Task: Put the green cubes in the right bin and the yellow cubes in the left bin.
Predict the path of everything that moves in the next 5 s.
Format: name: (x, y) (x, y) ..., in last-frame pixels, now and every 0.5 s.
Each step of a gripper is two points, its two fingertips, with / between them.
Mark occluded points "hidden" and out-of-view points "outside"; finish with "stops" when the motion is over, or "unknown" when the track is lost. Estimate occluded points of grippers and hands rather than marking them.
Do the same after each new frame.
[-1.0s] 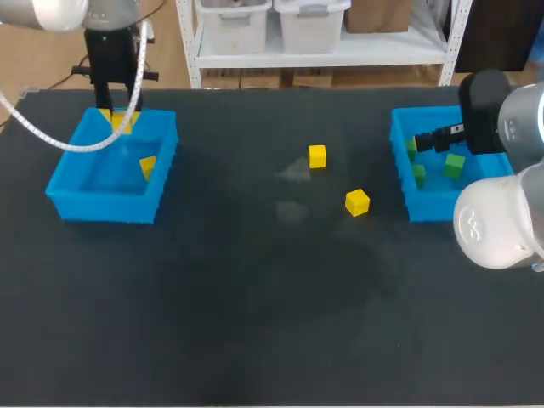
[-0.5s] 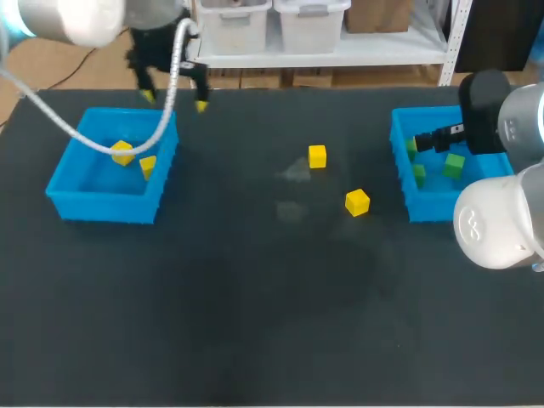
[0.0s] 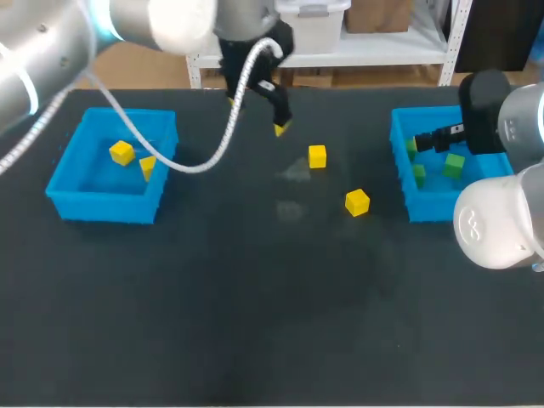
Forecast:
yellow cube: (317, 156) (317, 156) (317, 156) (316, 157) (289, 118) (188, 94) (119, 109) (101, 143) (94, 167) stops
robot's left gripper: (243, 111)/(278, 132) (291, 136)/(309, 170) (311, 138)/(323, 171) (315, 153)/(321, 172) (293, 119)/(300, 130) (173, 72)/(185, 81) (107, 115)/(123, 119) (108, 120)/(143, 128) (218, 110)/(256, 133) (287, 141)/(318, 170) (305, 146)/(336, 172)

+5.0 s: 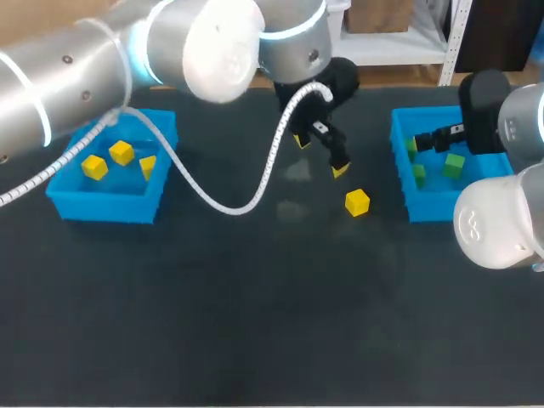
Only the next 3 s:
yellow cube: (357, 202) (357, 202) (357, 202) (357, 202) (341, 195) (258, 158) (176, 120)
robot's left gripper: (305, 146)/(336, 172) (326, 168)/(355, 197) (338, 175)/(367, 204) (343, 183)/(371, 213) (347, 193)/(362, 212) (305, 132)/(318, 141) (180, 84)/(196, 89)

